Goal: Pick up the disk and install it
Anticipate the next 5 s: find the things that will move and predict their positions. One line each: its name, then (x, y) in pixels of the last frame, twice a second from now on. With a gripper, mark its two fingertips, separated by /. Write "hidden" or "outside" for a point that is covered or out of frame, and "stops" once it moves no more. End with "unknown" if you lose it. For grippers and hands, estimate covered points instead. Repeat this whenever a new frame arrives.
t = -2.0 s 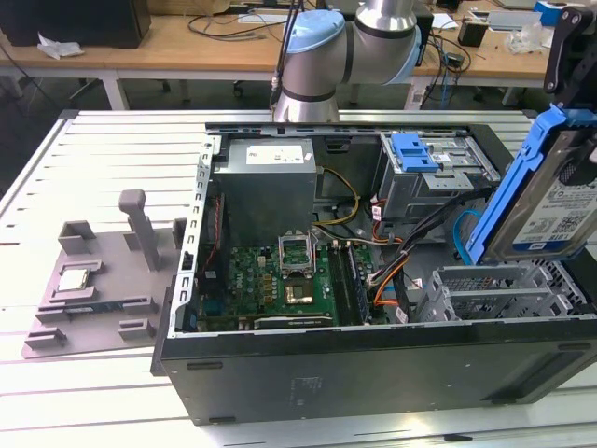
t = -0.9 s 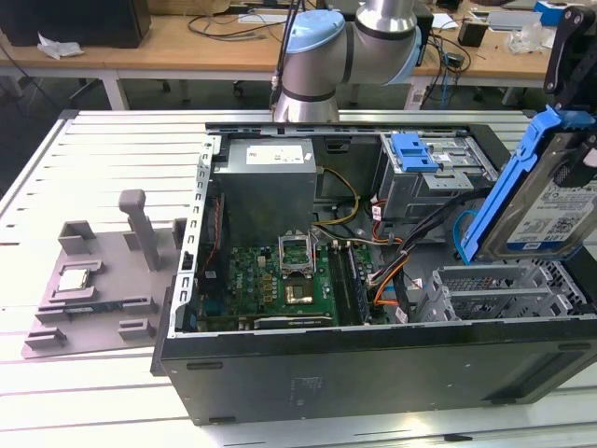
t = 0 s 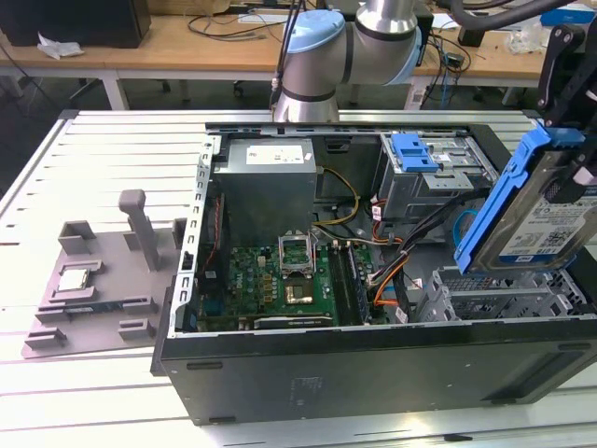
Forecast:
hard disk in blue caddy: (545, 203) (545, 203) (545, 203) (543, 205) (540, 210) (536, 216) (531, 221) (526, 226) (522, 232) (518, 238) (514, 245)
black two-finger gripper: (555, 200)/(549, 190) (555, 200)/(549, 190) (555, 200)/(549, 190) (552, 203)/(547, 194) (548, 208)/(543, 199) (543, 214)/(537, 204) (537, 219)/(531, 209) (530, 224)/(525, 214) (525, 229)/(520, 220) (520, 236)/(515, 226) (516, 243)/(510, 234)

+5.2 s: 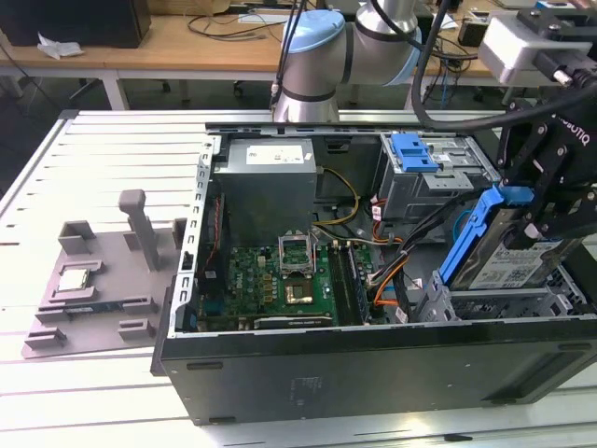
hard disk in blue caddy: (512, 248) (510, 252) (507, 256) (492, 278) (469, 311) stops
black two-finger gripper: (514, 246)/(508, 237) (511, 250)/(506, 241) (509, 254)/(503, 245) (509, 256)/(498, 242) (508, 254)/(493, 238) (503, 246)/(497, 240) (505, 240)/(501, 236) (508, 235)/(505, 231) (512, 229)/(508, 225) (514, 224)/(511, 220) (511, 219)/(507, 215)

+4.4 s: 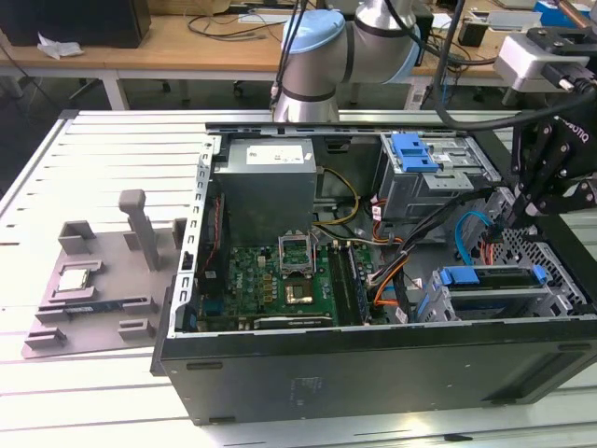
black two-finger gripper: (515, 225)/(511, 221) (512, 220)/(508, 216) (510, 217)/(505, 211) (513, 222)/(503, 205) (513, 227)/(502, 210) (512, 231)/(501, 217) (510, 231)/(502, 220) (508, 231)/(502, 223) (507, 231)/(503, 226) (513, 246)/(509, 242) (515, 260)/(512, 255)

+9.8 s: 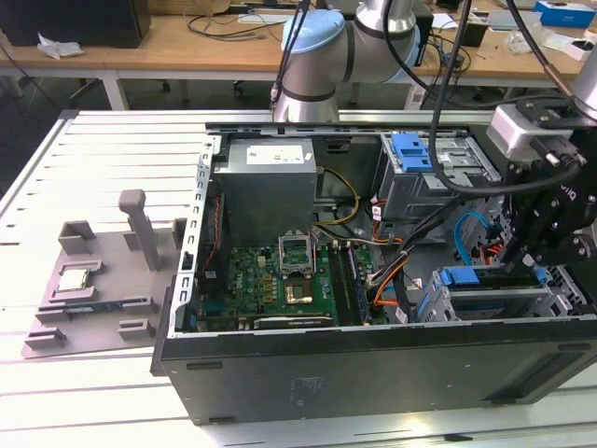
black two-finger gripper: (512, 275)/(508, 271) (518, 266)/(514, 261) (523, 256)/(519, 251) (528, 246)/(525, 241) (534, 239)/(528, 232) (538, 243)/(525, 225) (520, 239)/(507, 222) (508, 237)/(496, 221) (500, 238)/(489, 222) (503, 232)/(492, 217) (495, 241)/(485, 224)

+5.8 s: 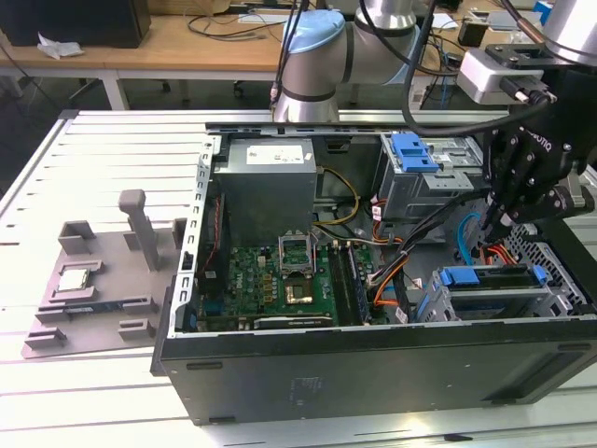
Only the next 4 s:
blue SATA cable: (472, 235) (477, 240) (479, 243) (479, 246) stops
black two-finger gripper: (492, 238)/(488, 232) (499, 251)/(495, 245) (501, 261)/(497, 256) (500, 271)/(496, 265) (501, 272)/(497, 266) stops

